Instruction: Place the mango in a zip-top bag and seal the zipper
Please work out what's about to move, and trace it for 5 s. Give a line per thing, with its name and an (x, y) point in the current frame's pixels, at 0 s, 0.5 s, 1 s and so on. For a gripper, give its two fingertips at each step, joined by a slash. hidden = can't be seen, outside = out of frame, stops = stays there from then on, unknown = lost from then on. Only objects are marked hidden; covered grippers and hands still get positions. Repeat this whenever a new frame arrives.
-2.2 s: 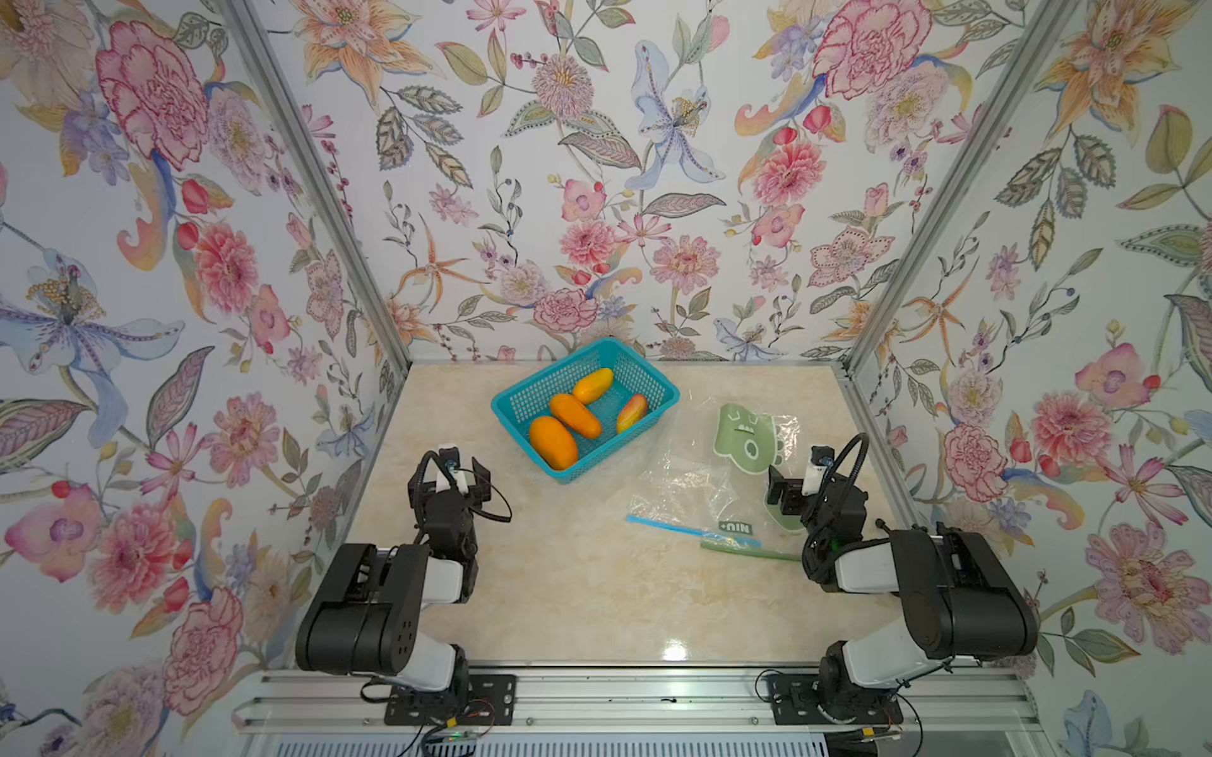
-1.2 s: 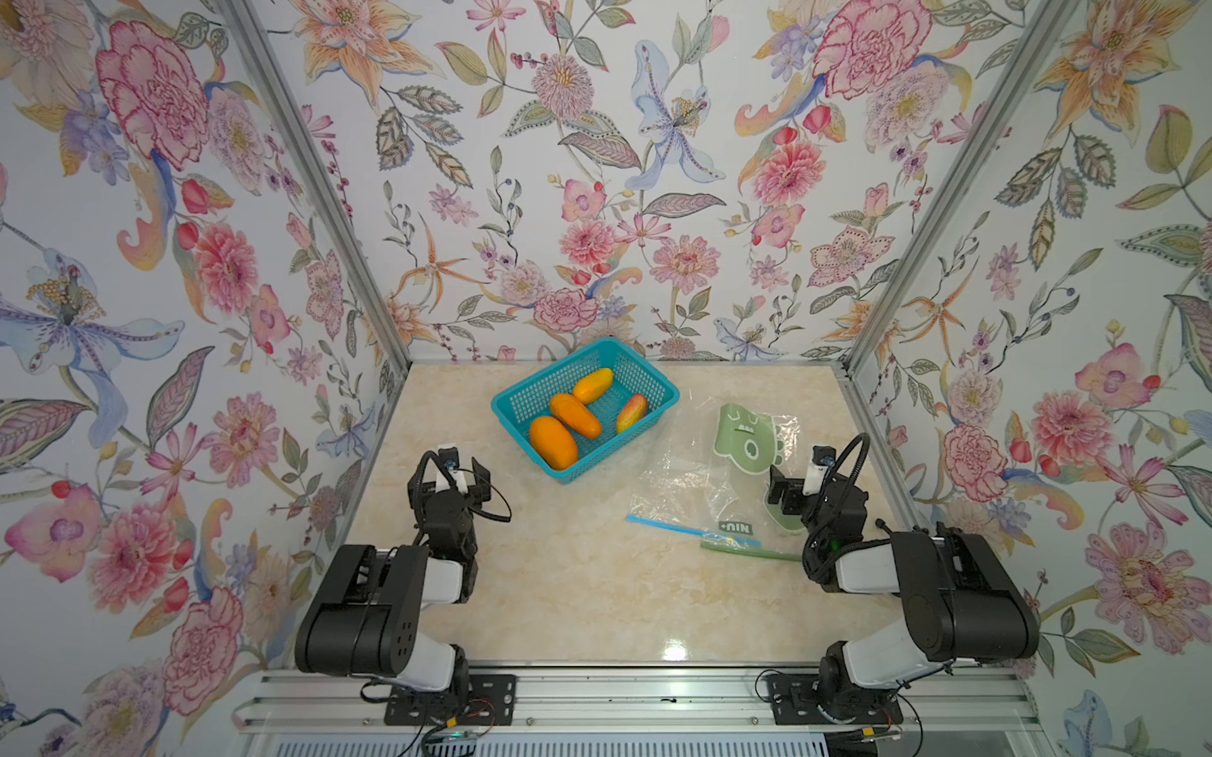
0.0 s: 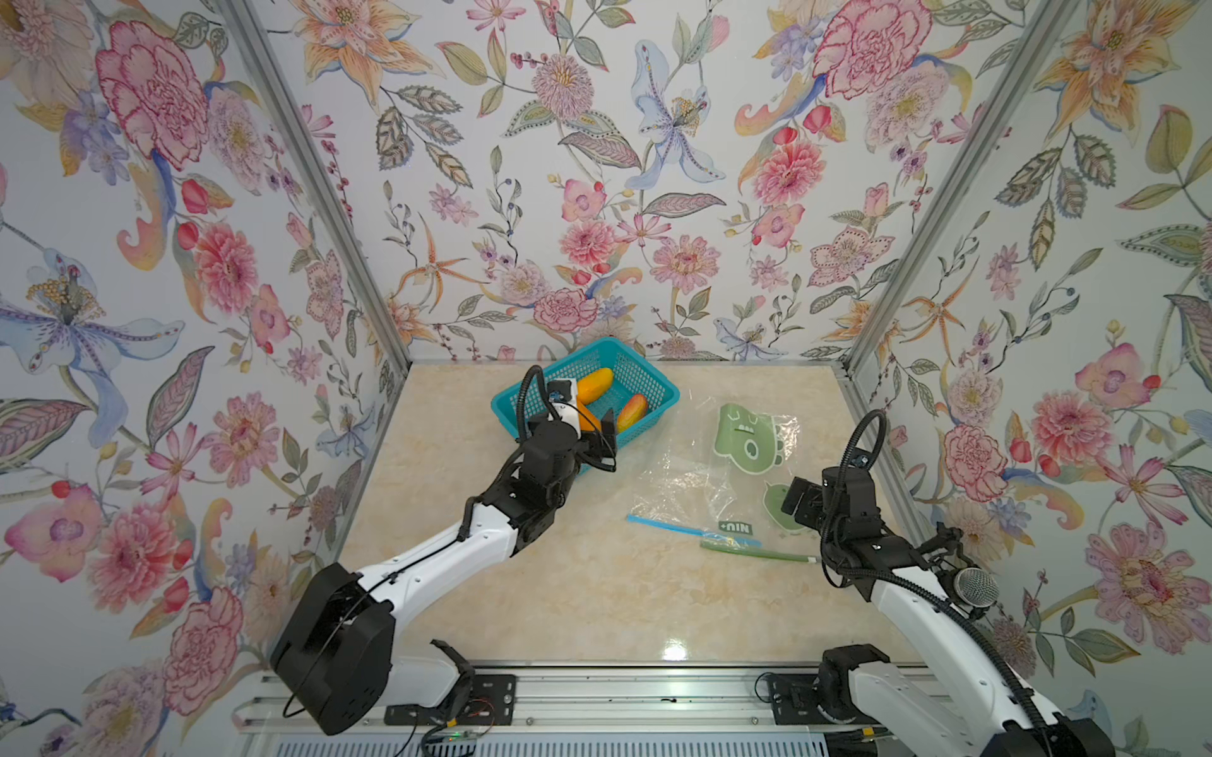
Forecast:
zip bag with green print: (754, 481) (754, 481) (756, 482) (761, 484) (760, 483) (739, 447) (705, 389) (690, 336) (696, 316) stops
robot's left gripper: (560, 409)/(610, 412) (697, 419)/(740, 435) (717, 429)/(757, 446) (722, 433)/(758, 450) (722, 455)/(741, 464) (732, 421)/(732, 421) (683, 353)/(683, 353) (660, 311)/(660, 311) (664, 300)/(664, 300) stops
robot's right gripper: (796, 486)/(847, 506) (808, 484)/(861, 506) (812, 487)/(866, 510) (814, 483)/(868, 505) (813, 483)/(867, 506) (799, 475)/(850, 495) (761, 456)/(786, 479) (717, 448)/(731, 463) (704, 416)/(713, 430) (705, 412)/(713, 425) (710, 425)/(718, 438)

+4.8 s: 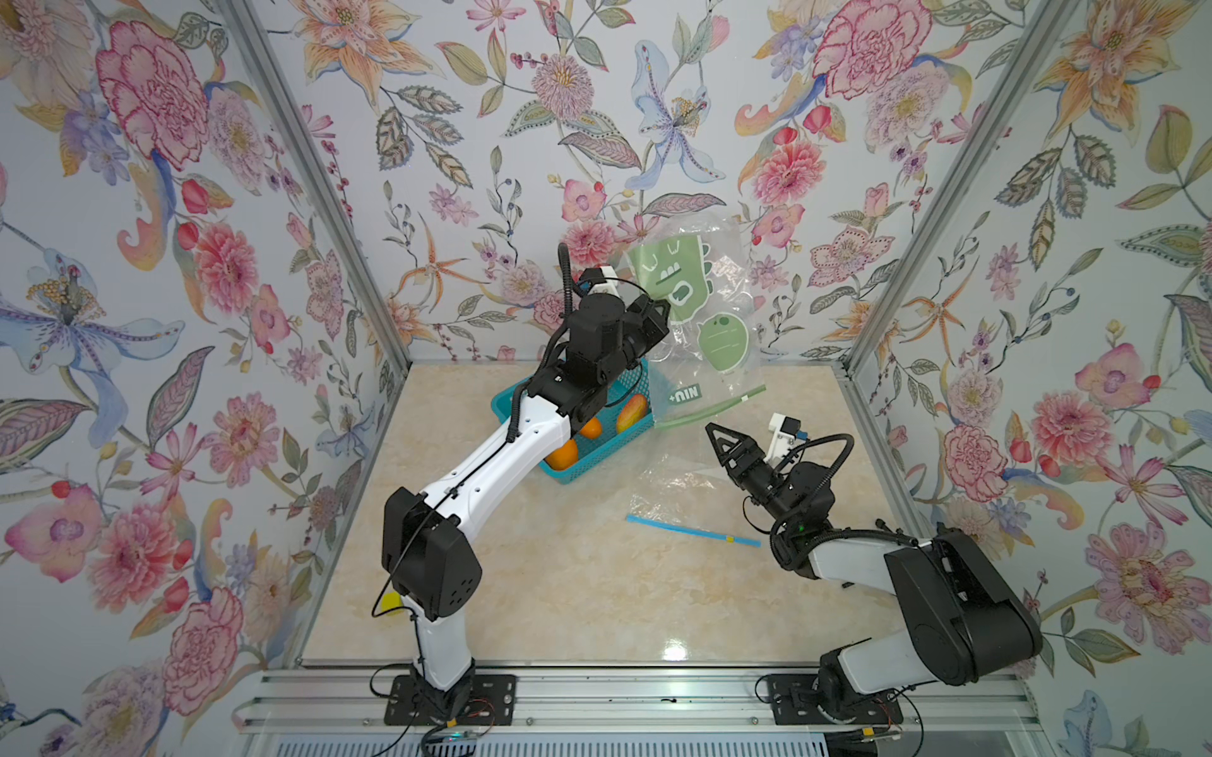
zip bag with green print: (693, 316) (693, 313) (690, 312) (693, 312) (695, 310) (697, 326) (682, 356) (701, 410) (720, 458) (707, 452) (693, 445)
robot's left gripper: (667, 303)/(667, 303) (669, 300)/(669, 300) (670, 300)/(670, 300) (670, 298)/(671, 298) (671, 299)/(672, 299) (670, 313)/(670, 313) (624, 355)/(639, 341) (559, 352)/(602, 328) (709, 417)/(757, 445) (731, 420)/(777, 452) (721, 428)/(750, 444)
robot's right gripper: (709, 427)/(717, 440) (708, 420)/(716, 434) (703, 418)/(709, 433) (703, 417)/(706, 433) (704, 411)/(706, 427) (708, 398)/(708, 408) (715, 399)/(715, 400) (738, 397)/(740, 397) (751, 427)/(752, 428) (740, 421)/(741, 421) (735, 414)/(736, 414)

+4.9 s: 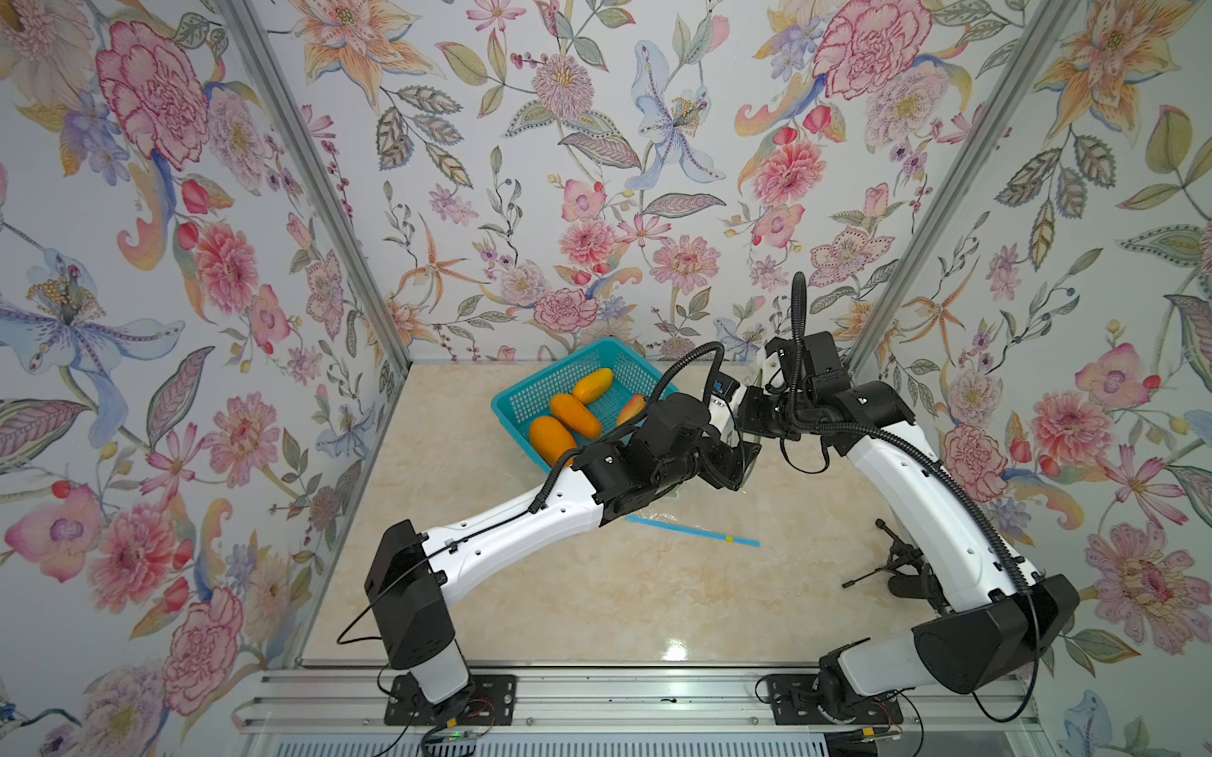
zip bag with green print: (693, 447) (693, 437) (693, 434) (691, 427) (691, 426) (692, 427) (675, 405) (616, 380) (533, 393) (482, 421) (484, 437)
robot's left gripper: (722, 427)/(759, 449) (708, 428)/(724, 434) (716, 414)/(732, 420) (702, 397)/(702, 397) (713, 405)/(713, 406) (711, 400)/(711, 400) (697, 383)/(697, 383) (649, 285)/(650, 285) (519, 316)/(519, 316) (459, 378)/(459, 378) (482, 411)/(483, 411)
robot's right gripper: (735, 415)/(737, 415) (732, 424)/(733, 424) (724, 423)/(725, 423) (728, 430)/(731, 431) (745, 437)/(776, 444) (757, 421)/(786, 429) (733, 420)/(771, 427) (713, 353)/(753, 355) (660, 347)/(684, 349) (594, 384)/(623, 380) (576, 407)/(602, 400)

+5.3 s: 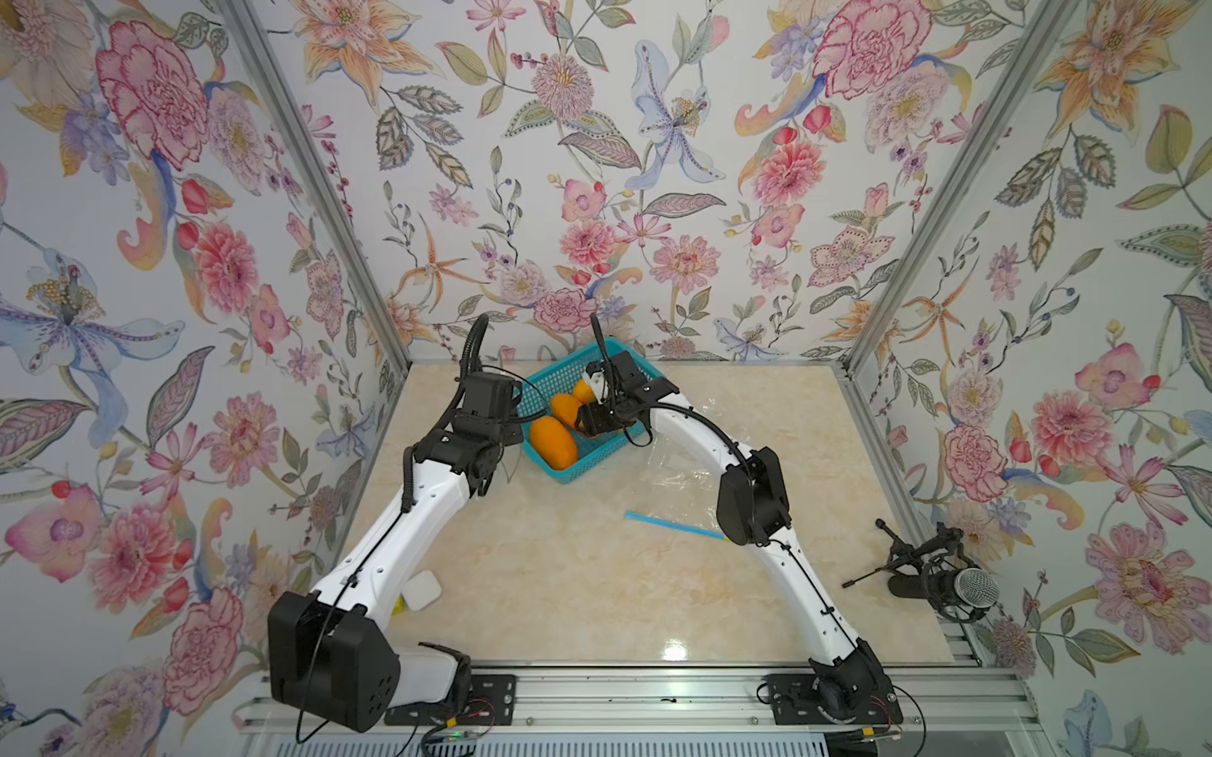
zip bag with green print: (485, 439) (492, 441) (510, 442) (523, 442) (514, 436) (508, 431) (505, 429) (501, 429) stops
clear bag with blue zipper: (701, 475) (715, 487) (726, 498) (735, 507) stops
teal plastic basket: (585, 409) (603, 419) (614, 425) stops
long orange mango: (572, 414) (589, 424) (598, 430) (603, 435) (598, 433) (596, 439) (581, 471) (570, 485) (568, 489) (564, 494) (559, 499)
large orange mango: (553, 443) (565, 453) (572, 456) stops
yellow mango: (593, 386) hidden hidden (627, 407) stops
robot's left gripper: (492, 417)/(492, 417) (506, 418)/(507, 418) (552, 426)/(553, 426) (551, 432)/(551, 432) (541, 421)/(541, 421) (543, 410)/(543, 410) (530, 403)/(530, 403) (533, 412)/(533, 412) (531, 425)/(531, 425) stops
robot's right gripper: (576, 425)/(601, 418) (597, 454)/(619, 448) (603, 458)/(634, 450) (597, 447)/(621, 442) (605, 444)/(619, 443) (594, 455)/(608, 456) (591, 484)/(604, 485) (576, 502)/(586, 502) (580, 489)/(592, 493) (572, 510)/(582, 514) (565, 514)/(575, 519)

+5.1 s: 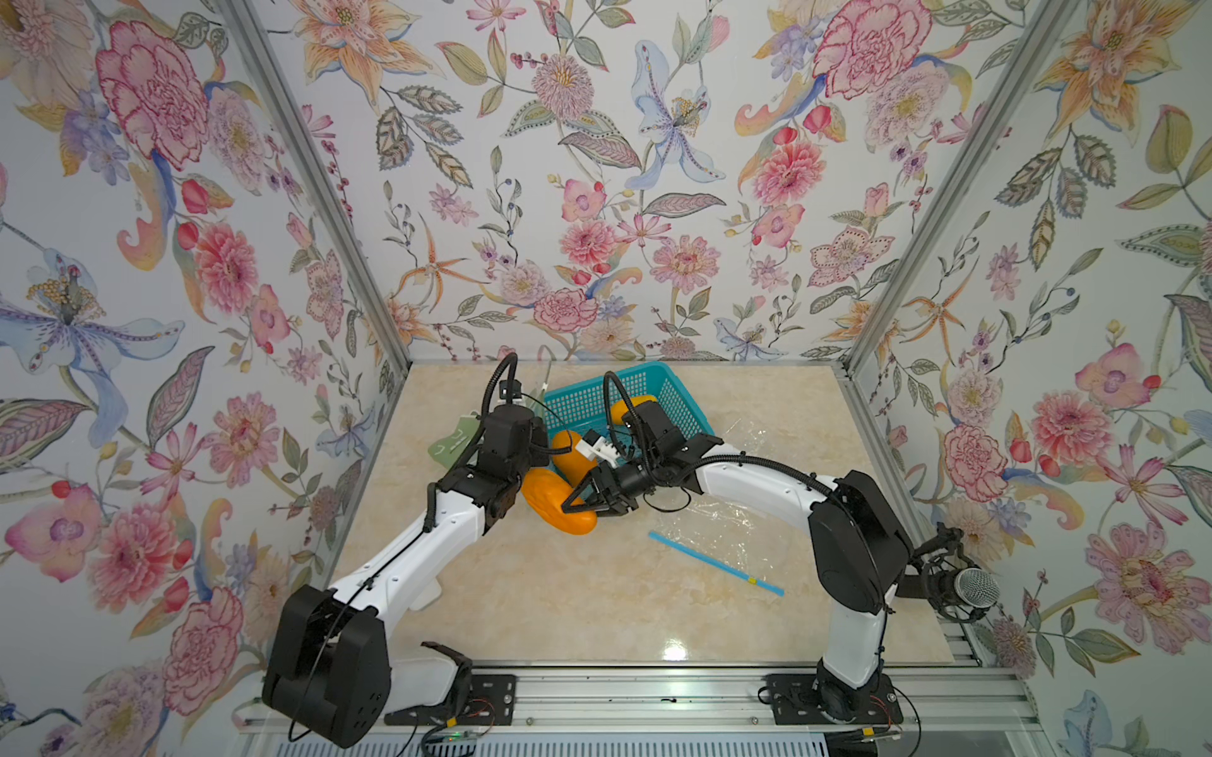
long orange mango: (559, 500) (558, 484) (547, 462) (536, 426) (536, 426) (534, 407) (537, 423) (540, 439) (542, 449) hidden hidden
robot's left gripper: (529, 427)/(529, 427) (533, 428)/(533, 428) (541, 420)/(541, 420) (536, 417)/(537, 417) (516, 414)/(517, 414) (523, 402)/(523, 401) (529, 399)/(529, 399) (554, 410)/(554, 410) (551, 416)/(551, 416) (550, 421)/(550, 421) (509, 419)/(510, 419)
robot's right gripper: (566, 509)/(576, 515) (563, 492)/(573, 499) (554, 470)/(563, 479) (534, 426)/(543, 439) (540, 434)/(548, 444) (538, 415)/(545, 428) (541, 418)/(552, 429) (547, 463)/(558, 473) (554, 448)/(565, 458) (549, 416)/(556, 430) (549, 416)/(564, 437)

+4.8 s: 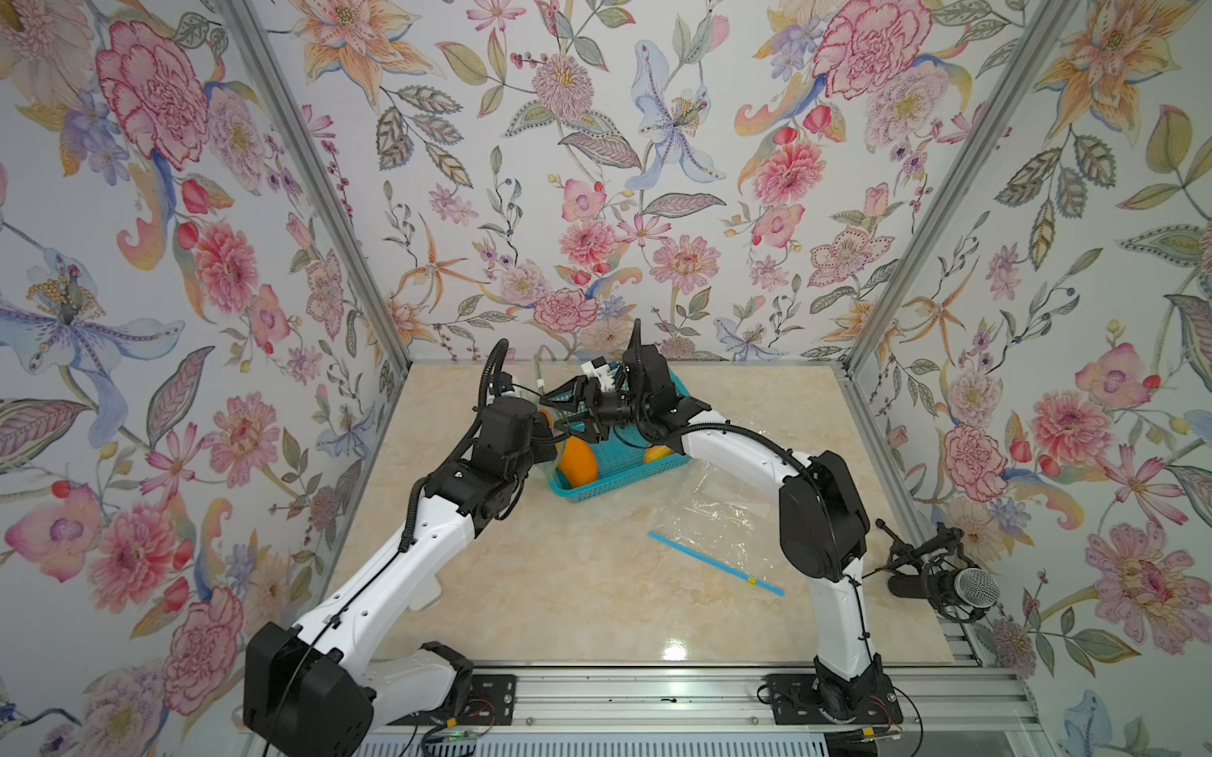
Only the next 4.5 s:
zip bag with green print: (508, 435) (486, 435) (487, 433) (489, 433) (487, 432) (483, 428) (483, 429) (489, 434) (501, 438) (510, 443)
large orange mango: (574, 458) (574, 458) (574, 458) (573, 458) (575, 453) (584, 439) (567, 459) (551, 480) (545, 478) (557, 461)
robot's left gripper: (535, 424)/(535, 424) (506, 417)/(506, 417) (511, 417)/(511, 417) (511, 417)/(511, 417) (514, 418)/(514, 418) (512, 410)/(512, 410) (517, 409)/(517, 408) (526, 417)/(526, 417) (539, 424)/(539, 424) (554, 430)/(555, 430)
robot's right gripper: (541, 402)/(554, 425) (576, 417)/(596, 430) (581, 449)/(610, 445) (564, 456)/(592, 447) (566, 459)/(578, 457) (587, 418)/(603, 417) (555, 461)/(565, 460) (540, 472)/(551, 472) (536, 473)/(549, 474) (543, 454)/(558, 460)

